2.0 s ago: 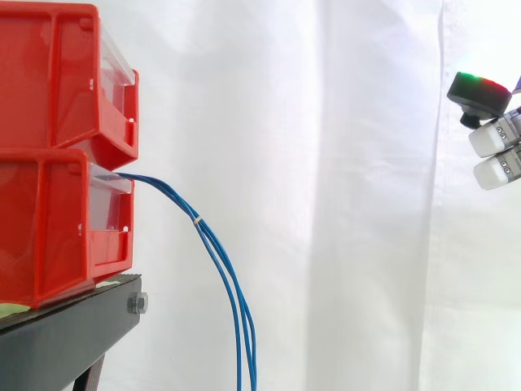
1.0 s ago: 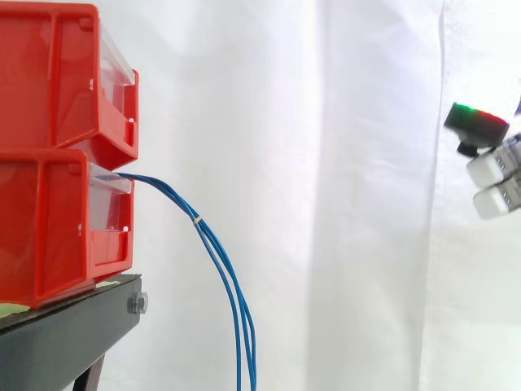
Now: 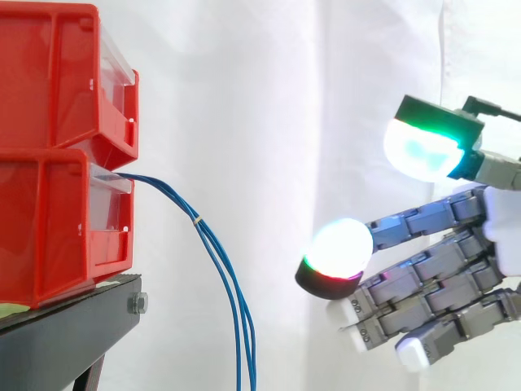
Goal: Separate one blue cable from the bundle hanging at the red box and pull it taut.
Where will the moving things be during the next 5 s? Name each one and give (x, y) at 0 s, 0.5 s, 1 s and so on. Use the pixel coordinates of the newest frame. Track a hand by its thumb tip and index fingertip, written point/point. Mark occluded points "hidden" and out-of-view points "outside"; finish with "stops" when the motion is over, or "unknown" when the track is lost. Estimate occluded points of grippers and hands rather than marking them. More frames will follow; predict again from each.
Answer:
blue cable bundle: (217, 246) (217, 246) (217, 246) (217, 246) (217, 245) (214, 246) (209, 248) (207, 248) (209, 248) (220, 242) (242, 228)
five-fingered robot hand: (401, 155)/(321, 245) (356, 160)/(277, 242) (304, 199)/(225, 284) (276, 209)/(192, 297) (272, 194)/(181, 283) (255, 201)/(164, 294) (234, 212)/(146, 310) (221, 216)/(135, 319) (222, 197)/(140, 298) (226, 172)/(151, 257) (227, 157)/(166, 224)

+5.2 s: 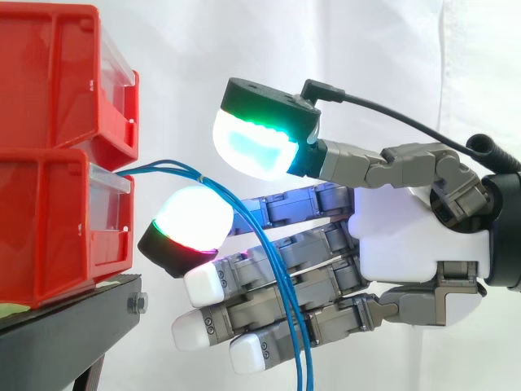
blue cable bundle: (251, 222) (256, 221) (257, 221) (261, 224) (266, 222) (270, 220) (276, 215) (280, 210) (274, 214) stops
five-fingered robot hand: (227, 152)/(172, 211) (226, 180)/(179, 207) (231, 193)/(183, 212) (232, 181)/(198, 223) (234, 182)/(208, 221) (235, 183)/(218, 219) (237, 181)/(226, 214) (239, 173)/(230, 209) (241, 173)/(226, 214) (236, 179)/(225, 215) (240, 175)/(225, 214)

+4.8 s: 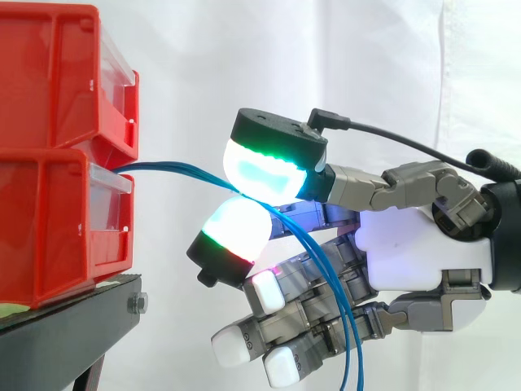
blue cable bundle: (280, 216) (270, 216) (273, 218) (280, 216) (271, 218) (269, 222) (264, 225) (258, 229) (244, 244) (253, 238) (264, 234)
five-fingered robot hand: (237, 182)/(225, 213) (246, 165)/(224, 216) (239, 180)/(226, 217) (238, 183)/(230, 214) (247, 187)/(233, 219) (243, 190)/(237, 227) (244, 199)/(235, 230) (246, 209)/(234, 232) (252, 226)/(239, 250) (249, 214)/(241, 253) (247, 209)/(235, 250)

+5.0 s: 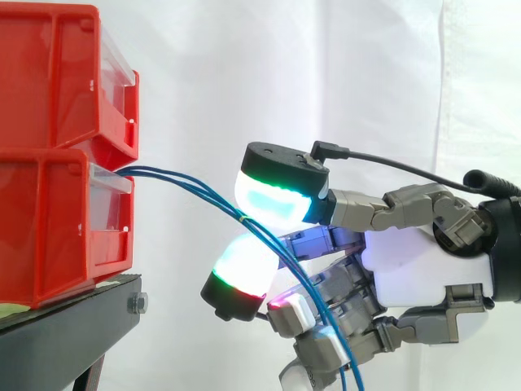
blue cable bundle: (264, 234) (275, 236) (262, 240) (279, 235) (291, 222) (288, 220) (290, 216) (293, 213) (294, 214) (294, 217) (295, 219)
five-fingered robot hand: (247, 209)/(235, 250) (247, 204)/(230, 249) (253, 213)/(234, 268) (265, 192)/(245, 256) (277, 186)/(253, 234) (271, 198)/(248, 223) (268, 180)/(246, 215) (266, 162)/(245, 207) (270, 168)/(247, 204) (276, 180)/(250, 203) (282, 192)/(253, 202)

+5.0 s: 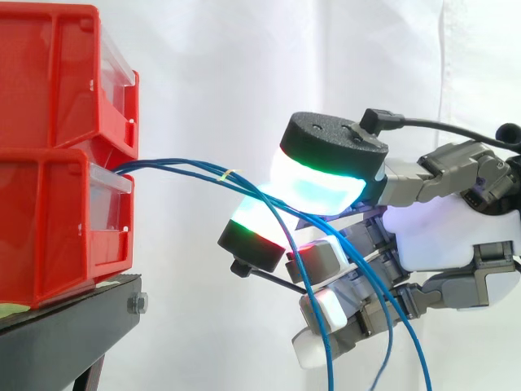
five-fingered robot hand: (282, 192)/(253, 202) (271, 167)/(253, 206) (268, 161)/(252, 218) (268, 161)/(250, 216) (270, 181)/(250, 216) (274, 195)/(250, 218) (274, 173)/(248, 222) (273, 201)/(249, 226) (280, 206)/(250, 225) (285, 205)/(248, 221) (271, 188)/(248, 222)

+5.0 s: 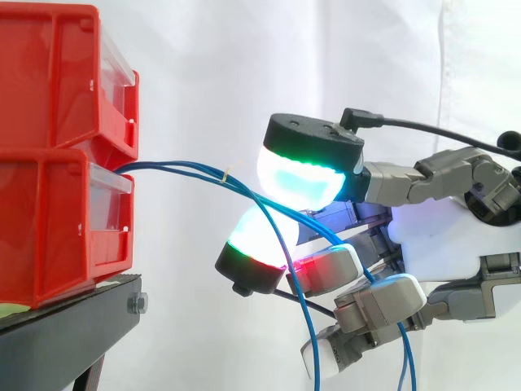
five-fingered robot hand: (271, 188)/(248, 222) (275, 197)/(252, 227) (278, 211)/(254, 234) (288, 234)/(254, 233) (292, 226)/(254, 231) (287, 213)/(254, 231) (278, 202)/(254, 231) (277, 206)/(252, 231) (279, 207)/(252, 230) (281, 206)/(253, 231) (277, 208)/(256, 233)

